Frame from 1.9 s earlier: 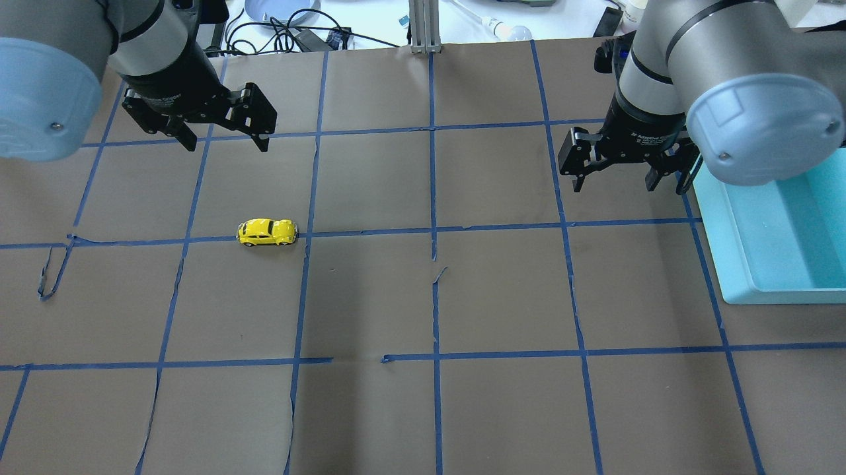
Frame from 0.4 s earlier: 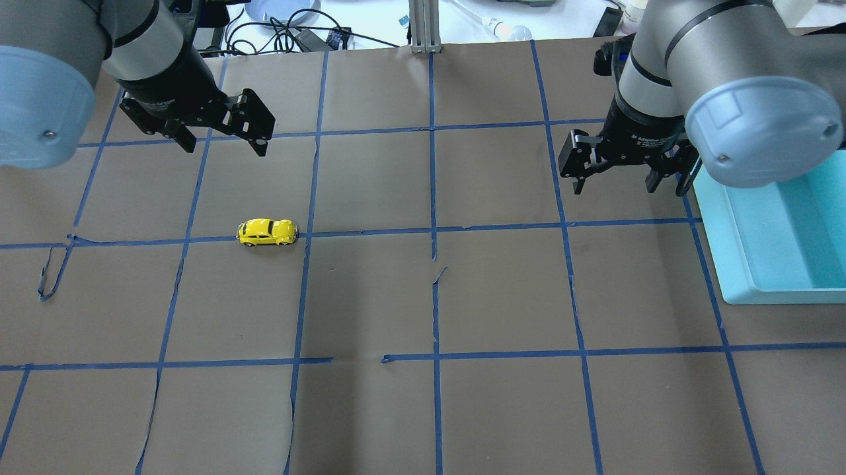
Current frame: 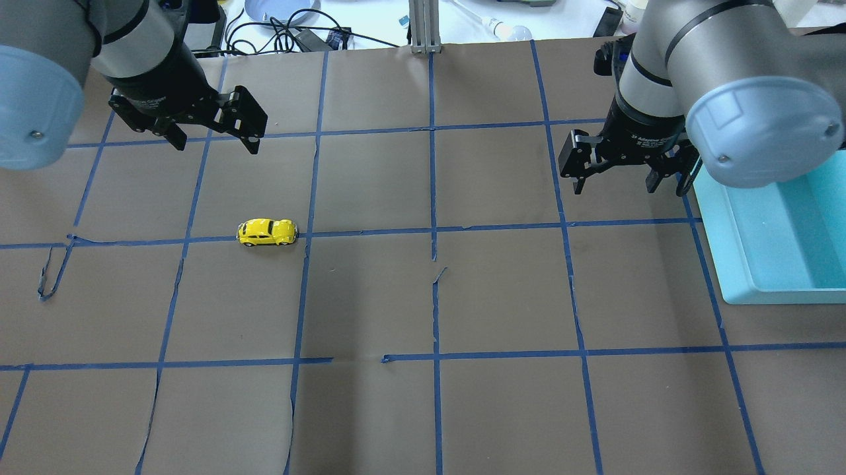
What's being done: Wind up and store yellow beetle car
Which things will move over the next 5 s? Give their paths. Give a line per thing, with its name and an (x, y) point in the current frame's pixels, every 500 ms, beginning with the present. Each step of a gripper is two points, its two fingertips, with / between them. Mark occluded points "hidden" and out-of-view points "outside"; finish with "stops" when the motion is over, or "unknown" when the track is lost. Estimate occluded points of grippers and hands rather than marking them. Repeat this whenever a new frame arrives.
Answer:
robot's left gripper: (185, 141)/(251, 144) (175, 144)/(239, 145) (180, 146)/(242, 147) (177, 148)/(243, 150) (180, 150)/(245, 152) (203, 175)/(259, 185) (211, 194)/(255, 215) (201, 207)/(233, 231) (225, 202)/(232, 234) (255, 192)/(254, 225) (266, 194)/(264, 225)

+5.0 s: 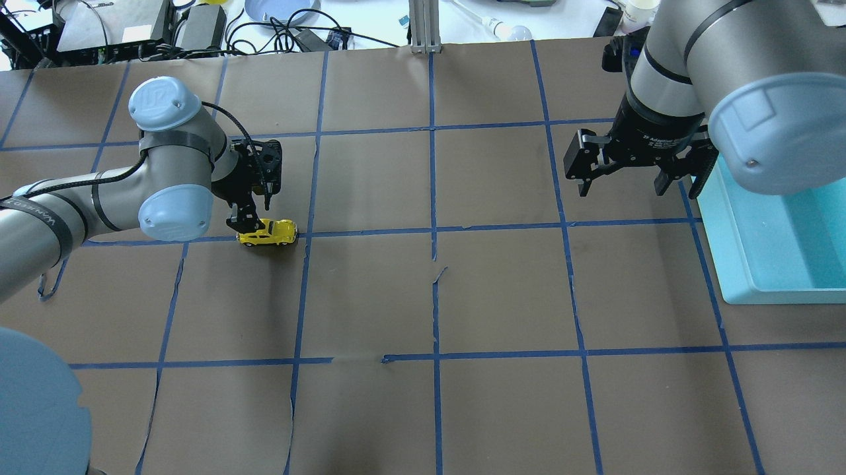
yellow beetle toy car: (267, 232) (267, 232) (267, 232) (267, 232) (267, 232) (267, 233) (262, 233) (254, 232) (245, 232) (235, 232) (229, 232)
robot's left gripper: (266, 193)/(263, 225) (267, 198)/(264, 228) (266, 198)/(263, 228) (267, 204)/(264, 234) (269, 211)/(265, 241) (270, 218)/(267, 237) (267, 218)/(265, 237) (259, 217)/(256, 237) (248, 217)/(246, 236) (240, 218)/(238, 237) (232, 218)/(230, 237)

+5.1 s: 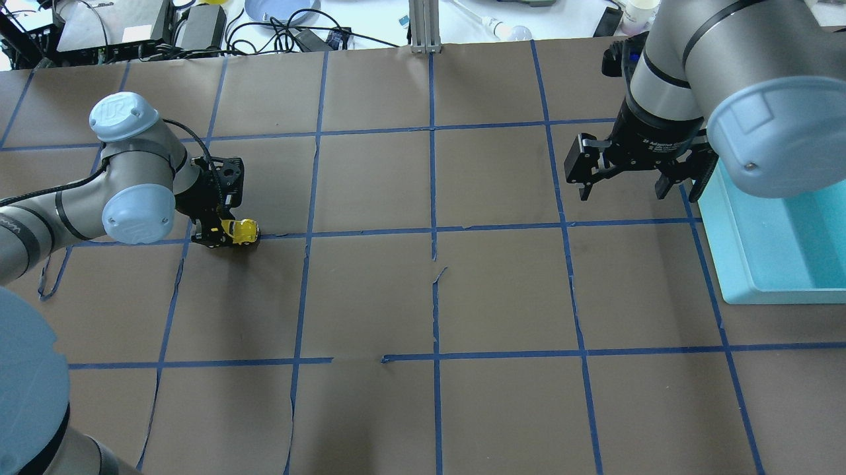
yellow beetle toy car: (229, 232) (229, 232) (228, 232) (212, 236) (194, 237) (195, 239) (228, 229) (237, 228) (255, 227) (241, 229) (221, 231)
robot's left gripper: (232, 218)/(230, 237) (232, 218)/(230, 237) (227, 219)/(224, 238) (211, 221)/(208, 241) (198, 223)/(195, 242) (198, 224)/(195, 244) (230, 214)/(228, 233) (262, 212)/(261, 231) (262, 213)/(260, 232) (244, 215)/(243, 233) (222, 217)/(220, 236)

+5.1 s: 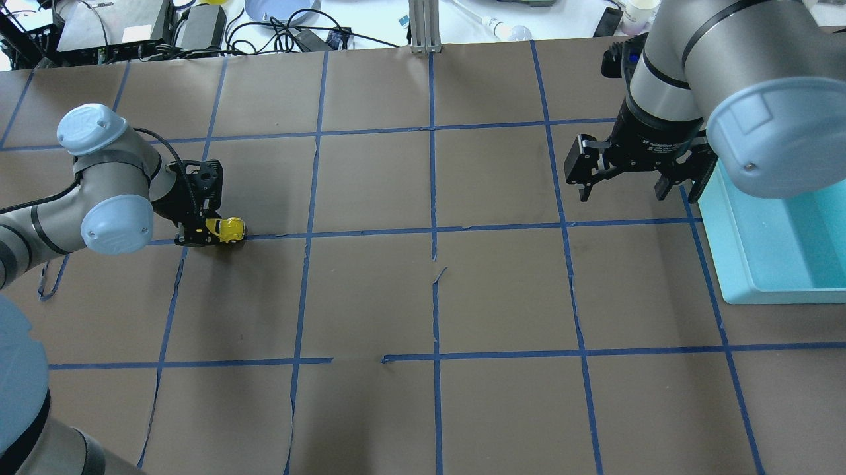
yellow beetle toy car: (217, 231) (225, 230) (279, 224) (358, 216) (443, 207) (459, 206) stops
robot's left gripper: (218, 217)/(217, 237) (210, 204)/(208, 242) (209, 202)/(207, 241) (209, 202)/(207, 241) (209, 201)/(207, 240) (207, 198)/(205, 238) (210, 150)/(223, 191) (199, 113)/(241, 143) (157, 122)/(224, 127) (151, 139)/(222, 133) (152, 148)/(223, 142)
robot's right gripper: (586, 195)/(656, 194) (586, 195)/(656, 195) (586, 199)/(656, 198) (586, 199)/(656, 198) (590, 195)/(659, 195) (607, 188)/(676, 190) (601, 178)/(661, 165) (561, 173)/(600, 138) (505, 188)/(528, 149) (486, 209)/(498, 169) (472, 218)/(481, 178)

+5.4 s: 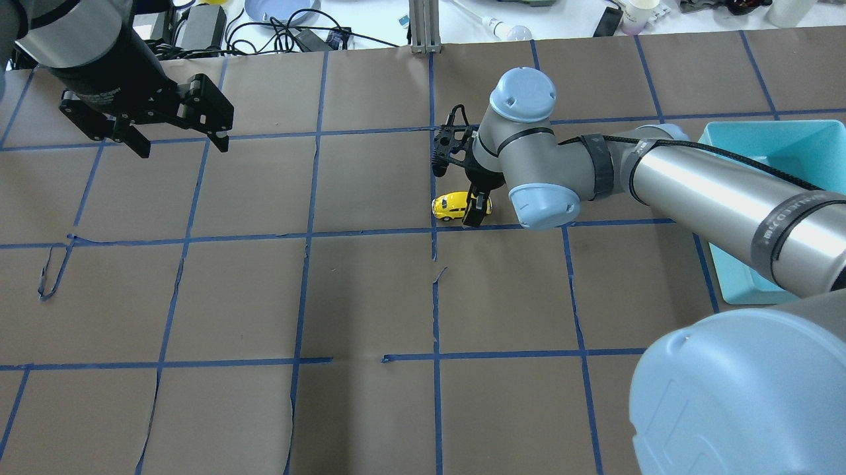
yellow beetle toy car: (461, 206) (461, 206) (462, 205) (465, 193) (501, 166) (644, 129) (687, 150) (729, 170) (772, 191) (761, 209) (757, 215)
robot's right gripper: (469, 217)/(477, 177) (464, 217)/(473, 179) (466, 218)/(470, 195) (470, 203)/(474, 184) (535, 159)/(541, 139) (667, 142)/(671, 120) (775, 159)/(774, 136) (794, 189)/(791, 168) (784, 210)/(780, 190) (799, 219)/(791, 181) (832, 192)/(845, 151)

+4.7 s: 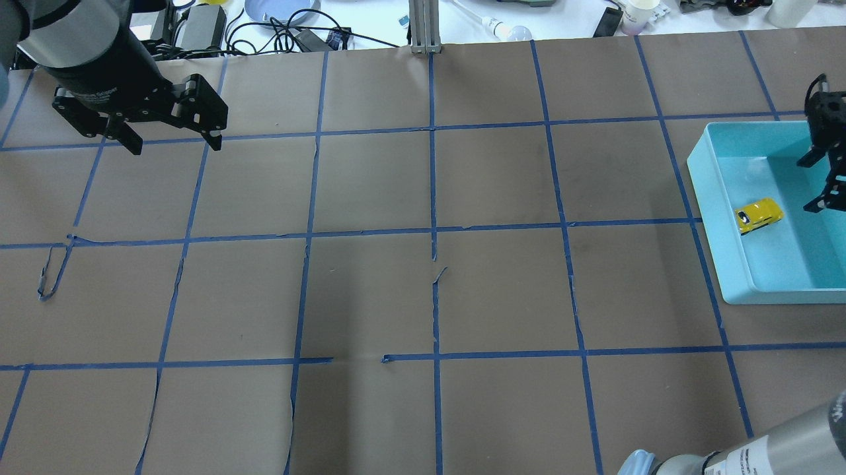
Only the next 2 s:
robot's right gripper: (816, 208)/(811, 166) (826, 181)/outside (720, 133)/(785, 125) (648, 138)/(719, 136) (600, 148)/(672, 148)

